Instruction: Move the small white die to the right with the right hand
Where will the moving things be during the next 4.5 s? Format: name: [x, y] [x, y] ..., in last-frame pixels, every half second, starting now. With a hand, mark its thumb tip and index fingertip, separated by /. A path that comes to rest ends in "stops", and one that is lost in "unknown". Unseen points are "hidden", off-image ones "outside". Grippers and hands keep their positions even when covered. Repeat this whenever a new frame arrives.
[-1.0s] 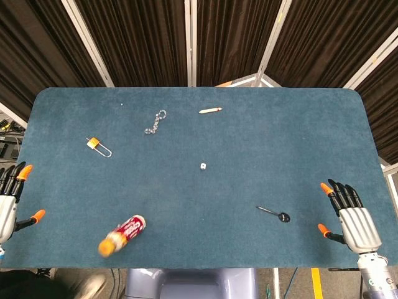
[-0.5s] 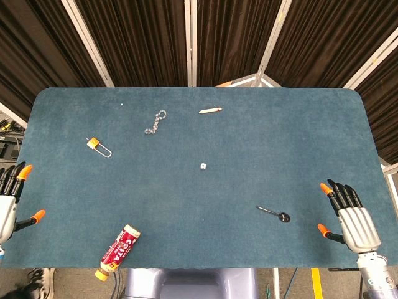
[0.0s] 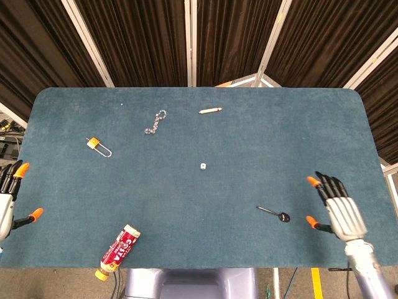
small white die: [203, 166] [203, 166] [203, 166] [203, 166] [203, 166] [203, 166] [208, 164] [219, 157] [251, 158] [240, 157]
left robot hand: [42, 209]/[28, 164] [38, 204]/[22, 159] [36, 202]/[20, 157] [36, 200]/[19, 155] [38, 201]/[22, 156] [39, 201]/[24, 156] [41, 201]/[26, 156] [42, 201]/[27, 156] [47, 201]/[33, 156] [48, 202]/[34, 157]
right robot hand: [307, 217]/[308, 178] [252, 196]/[248, 169] [219, 179]/[217, 156] [203, 176]/[203, 159] [199, 174]/[198, 161] [201, 171]/[201, 162] [207, 167]/[207, 161] [218, 160]/[219, 154] [250, 162]/[251, 155] [261, 169]/[263, 150]

